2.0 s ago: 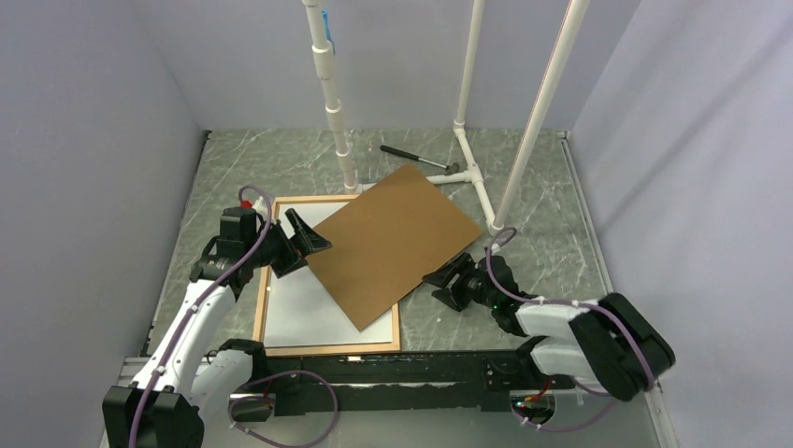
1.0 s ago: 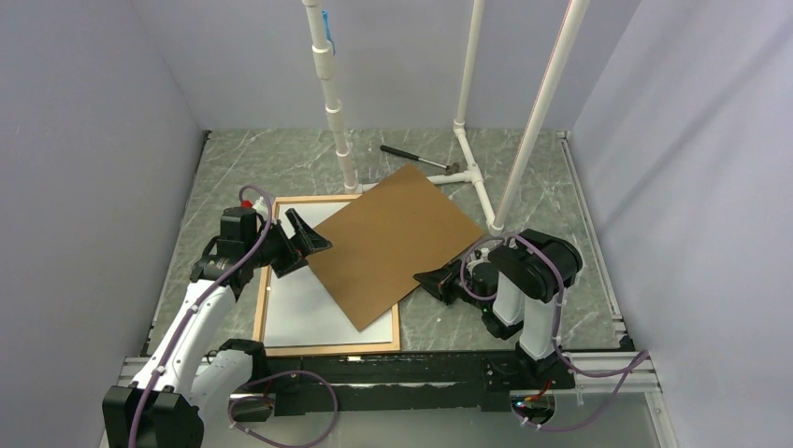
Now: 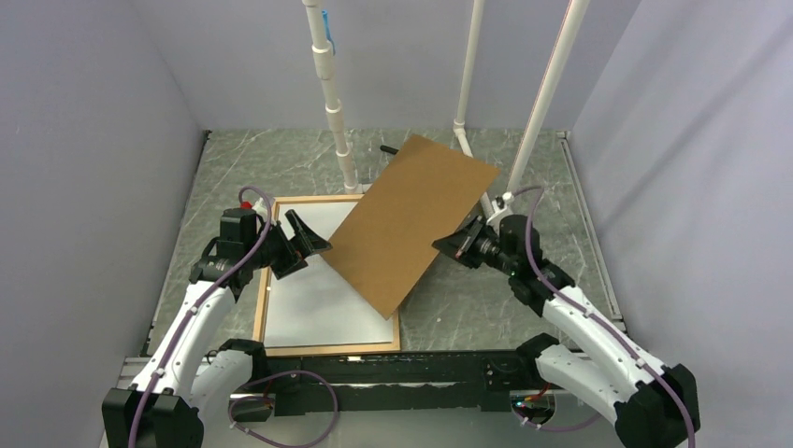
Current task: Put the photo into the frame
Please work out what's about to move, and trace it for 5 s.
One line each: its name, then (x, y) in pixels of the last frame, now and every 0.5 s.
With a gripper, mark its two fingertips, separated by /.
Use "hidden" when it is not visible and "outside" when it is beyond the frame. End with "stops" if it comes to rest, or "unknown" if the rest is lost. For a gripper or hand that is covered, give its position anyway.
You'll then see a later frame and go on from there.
brown backing board: (404, 222) (435, 210) (437, 220) (447, 211) (452, 234) (447, 241) (441, 247) (435, 252) (421, 250) (406, 249) (395, 251)
robot's left gripper: (307, 262)/(330, 245) (309, 263)/(331, 246) (310, 264)/(333, 248) (312, 264)/(335, 248) (314, 266)/(338, 250) (316, 265)/(341, 250) (317, 265)/(342, 250) (318, 263)/(342, 248) (336, 249)/(360, 238) (345, 233)/(366, 227) (350, 234)/(371, 228)
robot's right gripper: (435, 243)/(435, 244) (467, 222)/(468, 222) (475, 220)/(475, 220) (485, 208)/(486, 208) (485, 220)/(486, 220) (480, 222)/(481, 222) (470, 229)/(472, 229) (444, 219)/(464, 225) (410, 222)/(434, 227) (388, 222)/(411, 227) (376, 232)/(396, 237)

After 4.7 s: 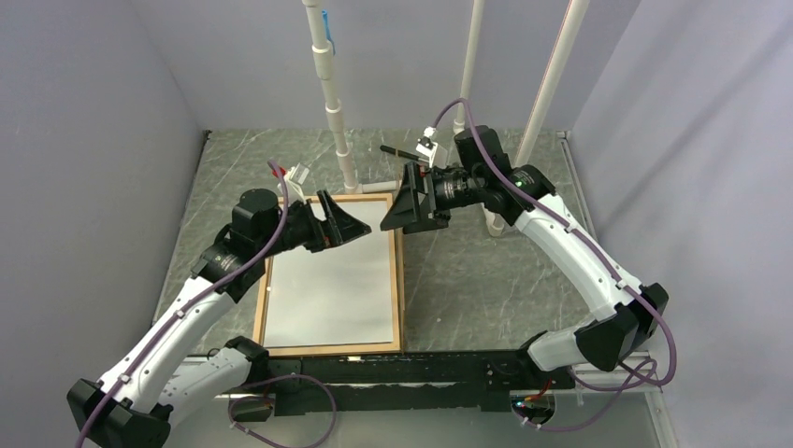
brown backing board: (399, 249) (392, 253) (384, 258) (378, 260) (374, 242) (378, 221) (395, 217) (400, 209) (408, 208) (417, 207) (437, 225)
robot's left gripper: (348, 233)/(369, 228) (350, 234)/(371, 228) (352, 237)/(360, 235) (347, 244)/(347, 244) (335, 236)/(335, 236) (328, 227)/(328, 227) (340, 223)/(340, 223) (336, 217)/(336, 217) (333, 214)/(333, 214) (330, 227)/(342, 217) (304, 248)/(333, 233)
robot's right gripper: (381, 226)/(402, 230) (375, 231)/(395, 236) (382, 235)/(407, 237) (415, 231)/(442, 235) (445, 237)/(467, 248) (449, 234)/(459, 243) (452, 222)/(455, 227) (462, 209)/(461, 209) (464, 204)/(463, 204) (462, 198)/(462, 198) (476, 211)/(476, 211)

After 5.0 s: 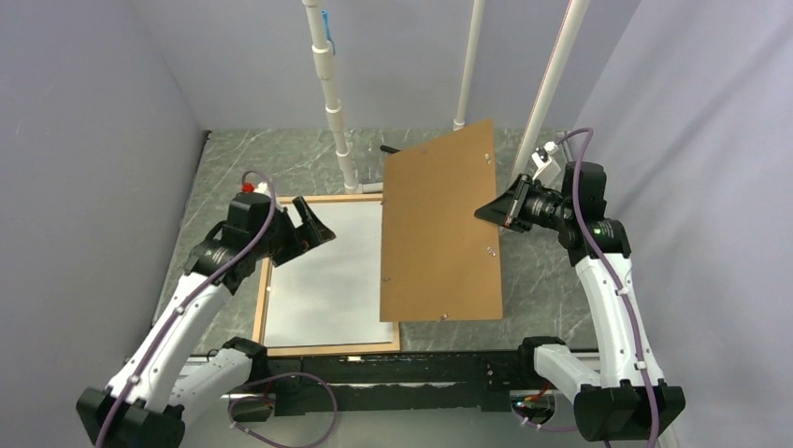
brown backing board: (440, 228) (463, 209) (476, 199) (485, 205) (486, 209) (461, 223) (441, 239) (414, 261) (400, 256) (391, 242) (385, 221)
wooden picture frame with white sheet: (328, 274) (328, 274) (332, 274) (364, 274) (380, 274) stops
robot's left gripper: (305, 249)/(333, 234) (359, 270)/(383, 261) (393, 277)/(407, 271) (428, 275)/(437, 272) (435, 275)/(454, 267) (373, 261)/(391, 247) (324, 255)/(351, 243) (300, 276)/(325, 263) (306, 283)/(320, 273) (302, 278)/(318, 268) (300, 259)/(316, 249)
robot's right gripper: (477, 211)/(477, 212) (506, 195)/(507, 195) (509, 188)/(509, 188) (521, 193)/(522, 193) (522, 195)/(522, 195) (495, 201)/(496, 201) (476, 215)/(477, 215) (444, 236)/(445, 236) (433, 229)/(434, 229) (428, 219)/(428, 220) (446, 199)/(446, 199)

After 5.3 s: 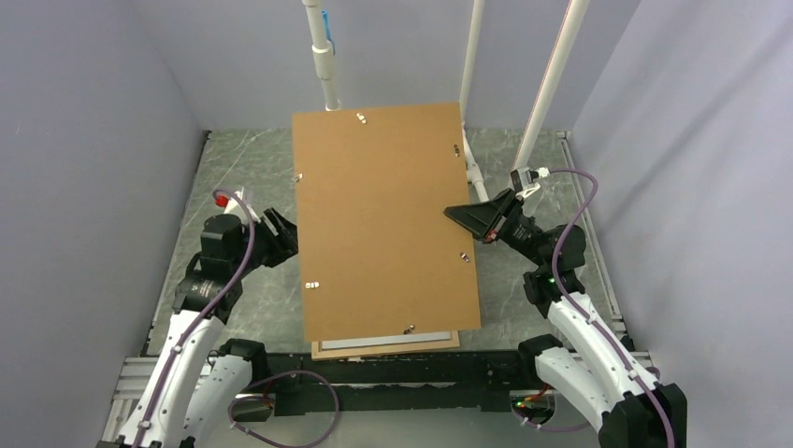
brown backing board: (385, 220) (386, 241) (390, 248) (394, 253) (396, 255) stops
robot's left gripper: (296, 242)/(313, 233) (286, 232)/(305, 223) (288, 237)/(313, 233) (274, 238)/(301, 232) (274, 244)/(301, 238) (290, 271)/(304, 266) (302, 281)/(311, 278) (305, 281)/(310, 278) (319, 272)/(324, 270) stops
robot's right gripper: (445, 208)/(445, 208) (441, 227)/(441, 227) (442, 226)/(442, 226) (440, 234)/(440, 234) (439, 234)/(439, 234) (437, 232)/(437, 233) (437, 239)/(437, 239) (431, 241)/(431, 241) stops

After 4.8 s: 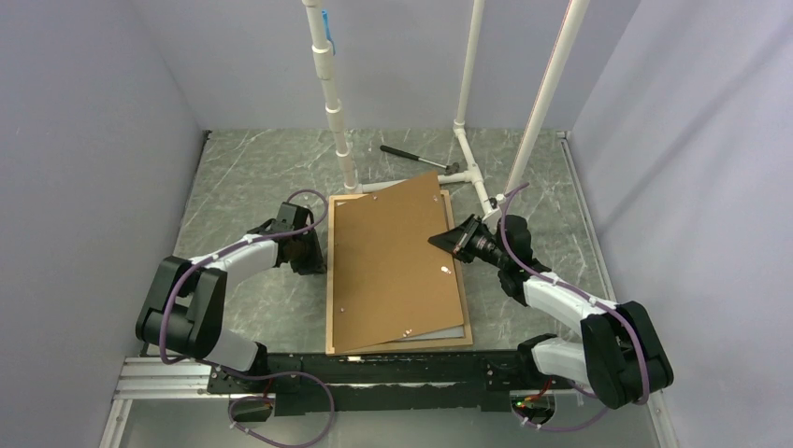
robot's right gripper: (430, 239)/(430, 239) (432, 233)/(432, 233) (430, 233)/(430, 233) (432, 234)/(433, 234) (434, 236)/(434, 237) (431, 241)/(431, 241) (430, 246)/(433, 250) (422, 258)/(439, 270) (419, 257)/(445, 267) (424, 260)/(454, 267) (434, 256)/(466, 261)

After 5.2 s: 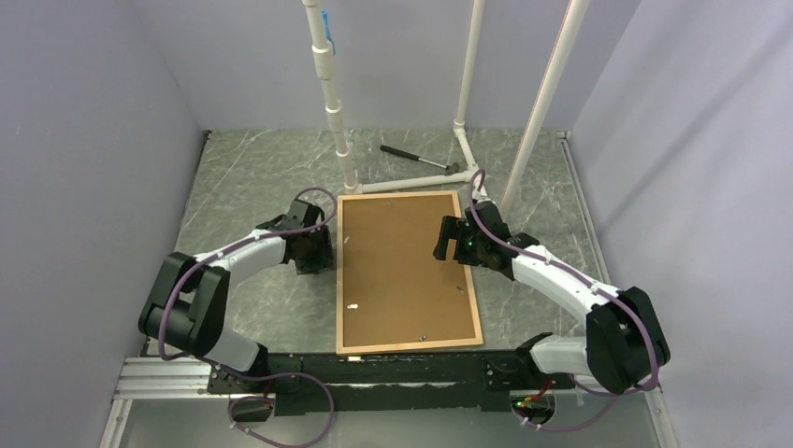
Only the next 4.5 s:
robot's left gripper: (317, 271)/(334, 266) (315, 276)/(336, 269) (323, 287)/(348, 280) (338, 305)/(365, 304) (336, 306)/(356, 306) (338, 306)/(353, 306) (335, 303)/(350, 301) (334, 296)/(346, 294) (336, 298)/(351, 297) (338, 300)/(346, 300)
robot's right gripper: (435, 252)/(467, 257) (446, 260)/(478, 268) (448, 275)/(478, 282) stops

